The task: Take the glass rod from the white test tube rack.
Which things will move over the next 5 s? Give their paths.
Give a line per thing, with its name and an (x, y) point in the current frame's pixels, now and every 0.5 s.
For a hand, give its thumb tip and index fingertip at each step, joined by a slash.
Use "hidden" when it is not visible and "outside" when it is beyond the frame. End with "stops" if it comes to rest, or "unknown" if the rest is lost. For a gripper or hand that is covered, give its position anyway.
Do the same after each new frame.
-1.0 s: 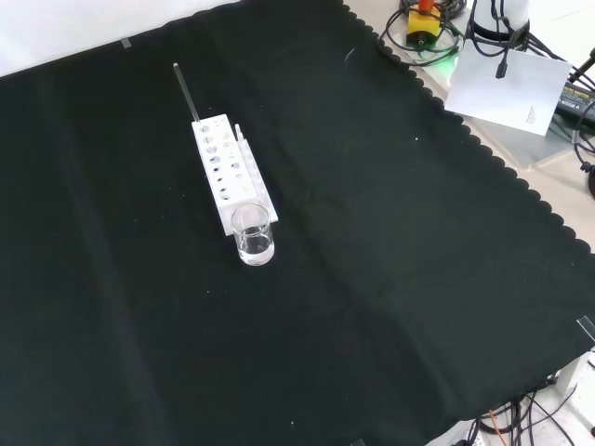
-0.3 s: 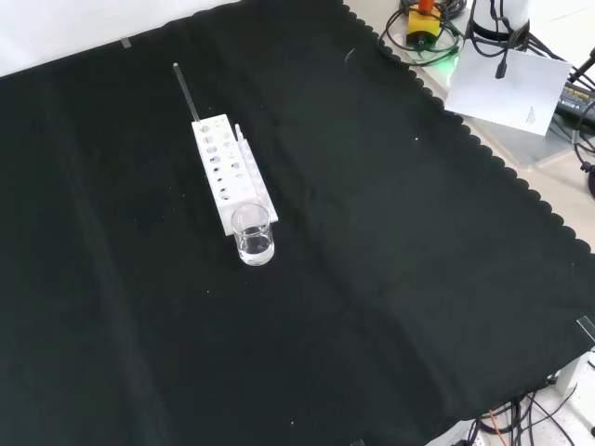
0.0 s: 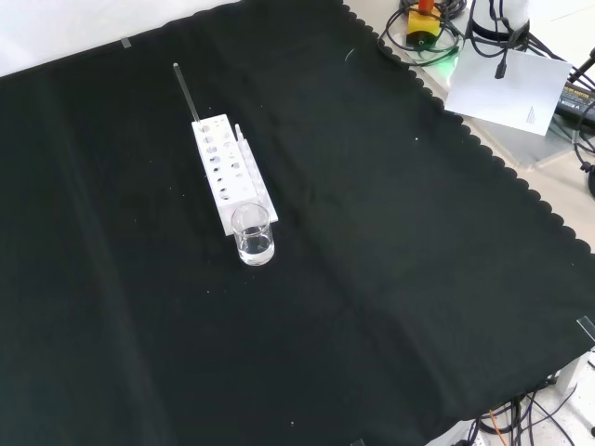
white five-fingered robot hand: outside outside outside outside outside outside (184, 22)/(117, 7) (192, 39)/(120, 23) (199, 56)/(123, 40) (199, 63)/(134, 54) (198, 71)/(146, 69)

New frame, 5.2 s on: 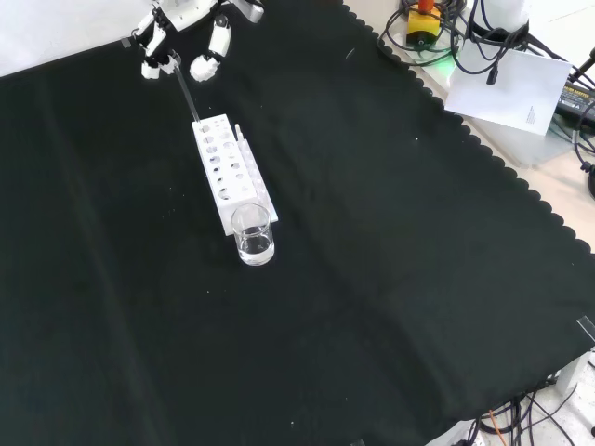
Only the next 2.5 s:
glass rod: (193, 110) (193, 110) (194, 110) (191, 96) (187, 80) (191, 60)
white five-fingered robot hand: (198, 74)/(151, 74) (196, 79)/(165, 81) (192, 78)/(174, 80) (189, 58)/(172, 59) (186, 33)/(168, 33) (189, 13)/(171, 12)

